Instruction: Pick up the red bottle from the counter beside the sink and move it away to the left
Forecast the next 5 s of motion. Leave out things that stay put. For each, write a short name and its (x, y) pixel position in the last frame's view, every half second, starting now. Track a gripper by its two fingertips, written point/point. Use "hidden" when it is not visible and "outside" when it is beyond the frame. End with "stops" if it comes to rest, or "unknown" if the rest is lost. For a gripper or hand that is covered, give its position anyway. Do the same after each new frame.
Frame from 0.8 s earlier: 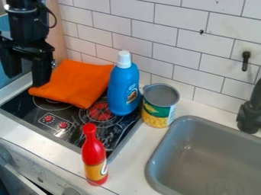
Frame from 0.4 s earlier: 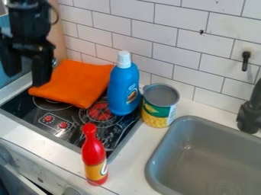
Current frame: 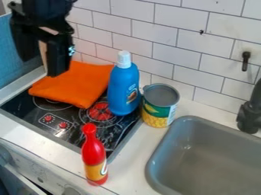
red bottle with yellow label: (95, 157) (95, 157) (95, 157) (95, 157) (95, 158) (92, 151) (80, 109) hidden hidden hidden hidden
black robot gripper: (29, 60)/(55, 75) (49, 94)/(74, 117) (62, 116)/(85, 140) (78, 135)/(99, 152) (78, 138)/(93, 149) (76, 132)/(85, 138) (62, 88)/(72, 94) outside outside outside outside

